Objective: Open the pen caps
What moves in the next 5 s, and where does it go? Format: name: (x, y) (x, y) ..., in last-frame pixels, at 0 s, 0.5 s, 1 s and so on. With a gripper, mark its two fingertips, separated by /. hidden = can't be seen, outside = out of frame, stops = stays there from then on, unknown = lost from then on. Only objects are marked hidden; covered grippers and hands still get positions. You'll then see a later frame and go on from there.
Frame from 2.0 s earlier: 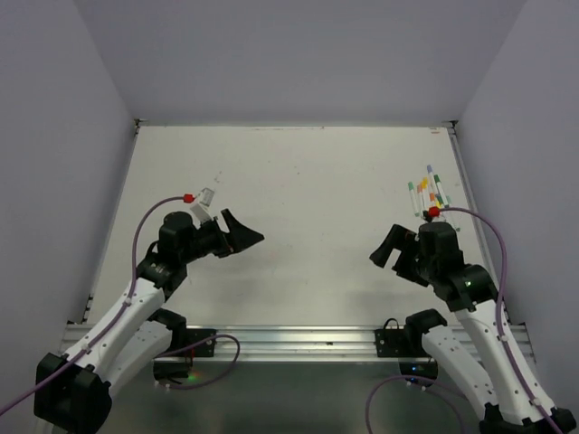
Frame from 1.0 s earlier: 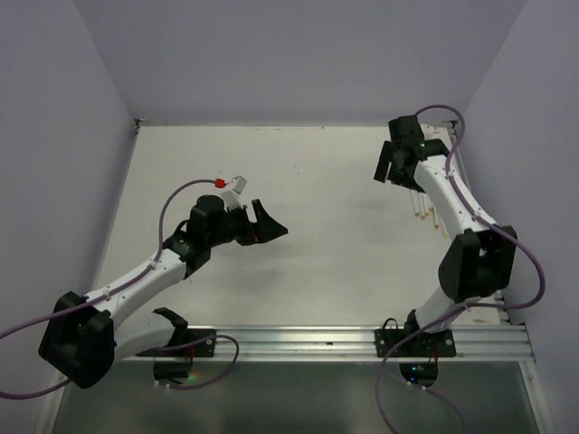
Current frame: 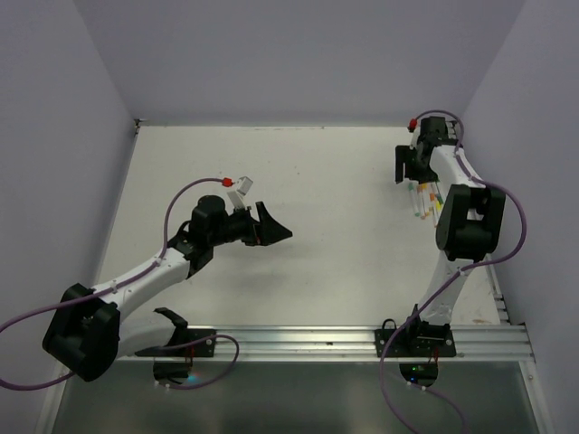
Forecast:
white pen body with light green end: (414, 201) (414, 201) (414, 201) (410, 200) (390, 199) (340, 216) (311, 231) (290, 230) (289, 231) (287, 233) (282, 235)
light green pen cap: (411, 186) hidden hidden hidden hidden (333, 197) hidden hidden hidden hidden hidden
robot's left gripper: (276, 232)/(291, 233) (276, 234)/(291, 235) (277, 234)/(292, 235) (277, 235)/(292, 236) (278, 236)/(292, 236) (279, 213)/(288, 211) (284, 212)/(288, 209) (288, 212)/(291, 210) (289, 211)/(291, 210) (289, 212)/(290, 211) (282, 216)/(284, 215)
robot's right gripper: (398, 182)/(419, 182) (401, 197)/(419, 198) (402, 201)/(417, 201) (408, 201)/(410, 201) (399, 196)/(399, 196) (339, 212)/(340, 212) (301, 229)/(301, 229) (289, 228)/(289, 228) (289, 230)/(289, 230) (287, 232)/(288, 232) (283, 239)/(283, 238)

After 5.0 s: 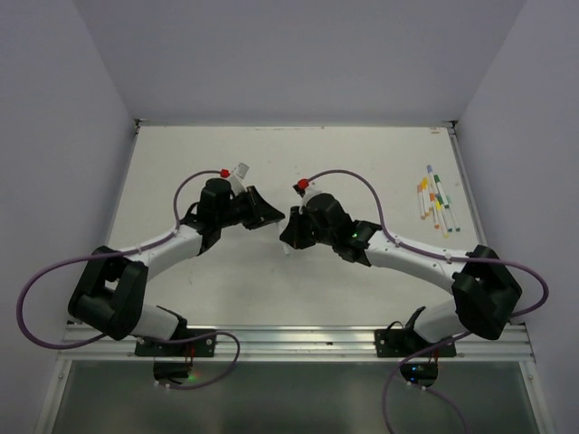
white pen body with light green end: (281, 235) (257, 220) (258, 220) (268, 231) (270, 237) (268, 239) (261, 242) (257, 244) (267, 259) (279, 257) (266, 248)
light green pen cap: hidden hidden hidden hidden hidden hidden hidden (247, 226) (256, 242) (267, 239) (253, 230)
robot's left gripper: (280, 215)/(282, 214) (253, 202)/(256, 201) (257, 202)/(259, 201) (270, 208)/(272, 208) (272, 217)/(273, 217) (265, 219)/(267, 218) (251, 214)/(254, 213) (247, 221)/(250, 219) (216, 177)/(217, 176) (229, 209)/(245, 200) (250, 223)/(258, 216)
robot's right gripper: (282, 238)/(282, 238) (277, 270)/(277, 270) (273, 276)/(300, 260) (265, 251)/(286, 240) (264, 240)/(274, 234) (262, 244)/(263, 243) (254, 240)/(257, 239) (253, 248)/(256, 247) (271, 291)/(273, 289) (276, 259)/(278, 257) (261, 250)/(263, 249)

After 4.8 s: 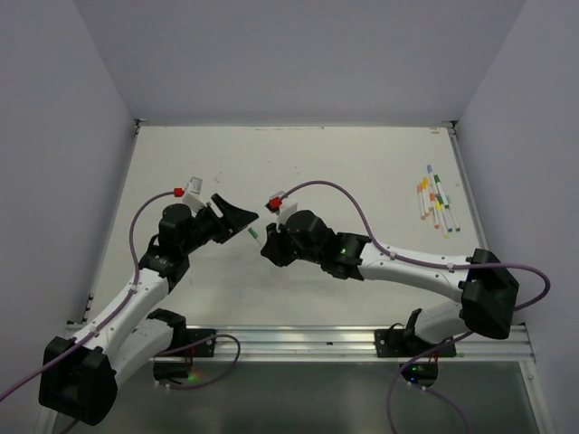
white pen body with light green end: (266, 250) (265, 244) (264, 241) (264, 240) (264, 239) (264, 240) (267, 243) (279, 215) (269, 198) (262, 193) (263, 194)
robot's left gripper: (246, 223)/(256, 214) (252, 224)/(259, 218) (253, 223)/(258, 219) (255, 222)/(259, 218) (256, 220)/(259, 218) (253, 216)/(253, 216) (216, 177)/(216, 177) (209, 187)/(209, 187) (218, 221)/(218, 221) (222, 228)/(222, 228) (220, 233)/(222, 231)
robot's right gripper: (263, 251)/(265, 249) (262, 245)/(264, 244) (262, 244)/(264, 243) (261, 242)/(263, 241) (260, 240)/(262, 239) (258, 240)/(260, 238) (268, 272)/(270, 270) (281, 228)/(283, 228) (258, 194)/(261, 193) stops

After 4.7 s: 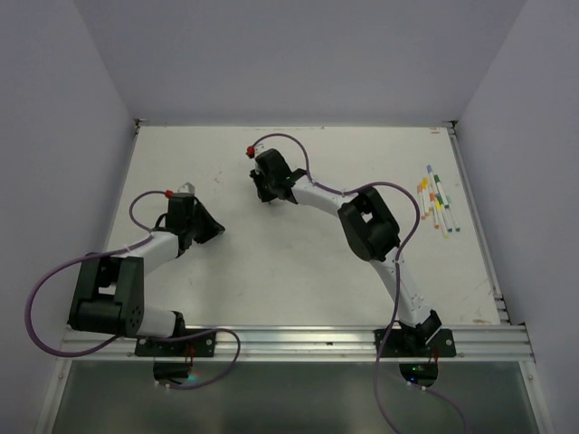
white pen body with salmon end: (422, 203) (422, 203) (422, 203) (422, 203) (422, 203) (422, 203) (422, 203) (422, 203) (418, 203) (393, 204) (340, 215)
robot's left gripper: (221, 229)/(222, 229) (219, 235)/(222, 233) (217, 232)/(227, 225) (210, 228)/(225, 218) (216, 214)/(230, 205) (238, 217)/(252, 210) (240, 217)/(254, 211) (241, 216)/(254, 209) (241, 216)/(254, 209) (244, 216)/(257, 209) (246, 209)/(259, 204)
robot's right gripper: (261, 195)/(263, 194) (259, 195)/(263, 193) (255, 196)/(265, 191) (259, 196)/(274, 190) (335, 174)/(353, 173) (392, 186)/(409, 190) (398, 193)/(415, 198) (410, 199)/(426, 205) (409, 203)/(423, 208) (409, 206)/(409, 206) (341, 212)/(342, 212)

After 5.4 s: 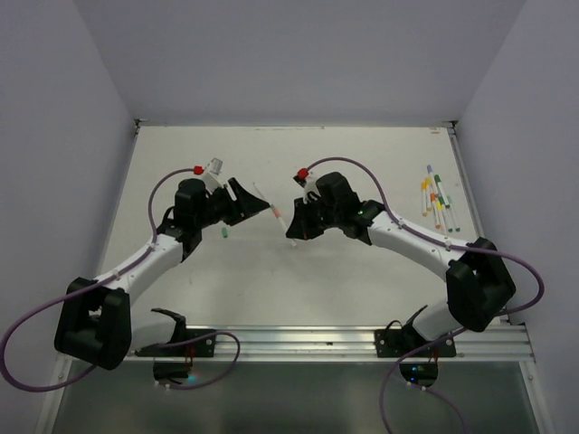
white pen body with salmon end: (286, 230) (269, 233) (268, 232) (268, 233) (269, 233) hidden (269, 222) (259, 222) (271, 258) (283, 211) (277, 197)
salmon pen cap: (276, 212) (260, 217) (260, 215) (260, 216) (261, 216) hidden (260, 204) (246, 199) (218, 173) (216, 213) (218, 228)
robot's left gripper: (258, 210)/(268, 204) (263, 210)/(271, 206) (266, 210)/(269, 208) (267, 208)/(268, 207) (267, 209)/(269, 208) (267, 203)/(269, 201) (263, 196)/(265, 195) (251, 190)/(252, 188) (217, 158)/(218, 157) (216, 207)/(218, 206) (221, 220)/(223, 219)
robot's right gripper: (289, 233)/(289, 233) (272, 237)/(272, 237) (270, 235)/(271, 235) (266, 235)/(274, 231) (262, 226)/(263, 226) (266, 220)/(268, 219) (261, 216)/(262, 215) (250, 214)/(251, 214) (260, 267)/(261, 266) (282, 202)/(284, 202) (273, 193)/(275, 192)

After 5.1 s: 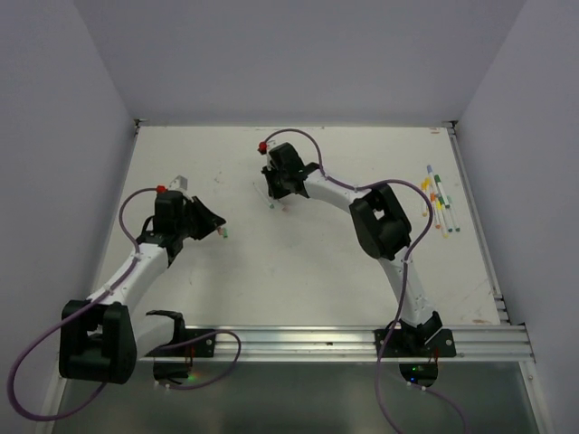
salmon pen cap: (219, 230) (216, 236) (215, 239) stops
white pen with yellow-orange cap: (424, 199) (424, 199) (424, 199) (424, 199) (424, 199) (424, 199) (424, 199) (423, 198) (420, 196) (378, 197) (339, 198)
robot's left gripper: (222, 222)/(223, 221) (219, 230)/(220, 229) (214, 234)/(216, 233) (215, 234)/(217, 232) (211, 234)/(222, 226) (206, 218)/(225, 203) (240, 212)/(264, 204) (244, 211)/(266, 204) (245, 210)/(267, 204) (247, 215)/(267, 210) (251, 221)/(267, 215)
robot's right gripper: (272, 193)/(273, 193) (269, 191)/(270, 190) (266, 194)/(273, 190) (278, 190)/(293, 184) (296, 189)/(312, 184) (381, 199)/(400, 201) (409, 202)/(426, 207) (412, 197)/(429, 202) (414, 199)/(425, 202) (405, 204)/(405, 204) (327, 212)/(328, 212)

